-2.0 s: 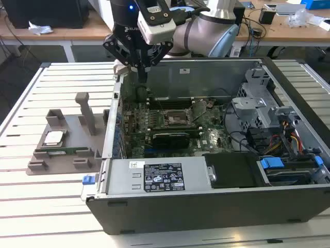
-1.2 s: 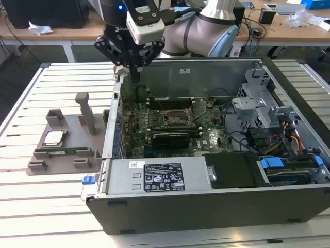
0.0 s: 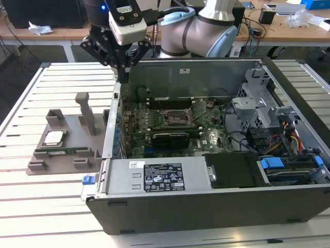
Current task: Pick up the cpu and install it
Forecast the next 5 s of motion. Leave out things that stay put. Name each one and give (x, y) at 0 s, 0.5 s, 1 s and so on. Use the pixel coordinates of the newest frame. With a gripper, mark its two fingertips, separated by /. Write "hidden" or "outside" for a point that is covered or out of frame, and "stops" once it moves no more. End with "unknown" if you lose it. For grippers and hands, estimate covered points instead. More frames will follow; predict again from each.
gripper: (126, 82)/(125, 82) (121, 82)/(121, 82) (117, 82)/(116, 82) (113, 82)/(112, 82) (108, 82)/(108, 82) (100, 82)/(100, 82) (93, 83)/(92, 83) (87, 83)/(87, 83) (83, 83)/(83, 83) (77, 84)/(77, 84) (71, 84)/(71, 84)

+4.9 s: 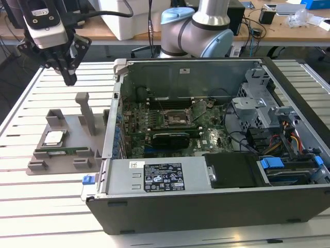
gripper: (72, 84)/(72, 84) (67, 84)/(67, 84) (64, 84)/(63, 84) (60, 85)/(60, 85) (56, 85)/(56, 85) (51, 85)/(51, 85) (42, 86)/(42, 86) (38, 86)/(37, 86) (36, 86)/(36, 86) (34, 86)/(34, 86) (32, 87)/(31, 87)

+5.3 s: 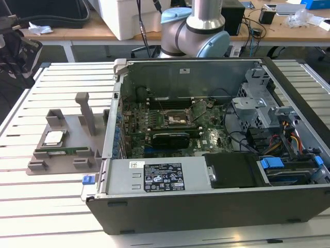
gripper: (31, 87)/(30, 87) (30, 87)/(30, 87) (30, 87)/(30, 87) (30, 87)/(30, 87) (30, 87)/(30, 87) (30, 87)/(30, 87) (36, 87)/(24, 87) (41, 86)/(17, 85) (41, 86)/(17, 86) (42, 86)/(18, 86) (43, 89)/(19, 88)

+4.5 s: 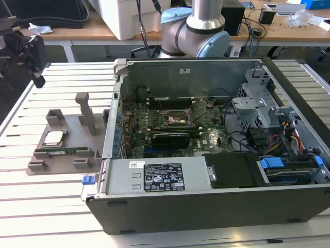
gripper: (42, 86)/(18, 86) (43, 89)/(19, 88) (44, 93)/(21, 93) (46, 98)/(22, 98) (47, 101)/(24, 101) (48, 102)/(25, 103) (48, 103)/(25, 104) (48, 103)/(25, 104) stops

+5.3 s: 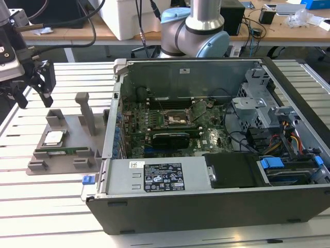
gripper: (49, 105)/(26, 106) (50, 106)/(27, 107) (50, 106)/(27, 107) (50, 107)/(28, 108) (51, 109)/(28, 109) (52, 110)/(29, 111) (53, 112)/(31, 113) (54, 116)/(33, 117) stops

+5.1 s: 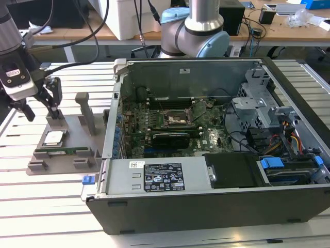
gripper: (56, 118)/(34, 119) (56, 118)/(34, 120) (56, 119)/(34, 120) (56, 119)/(35, 121) (57, 120)/(35, 122) (57, 120)/(35, 122) (57, 121)/(36, 123) (58, 122)/(36, 123) stops

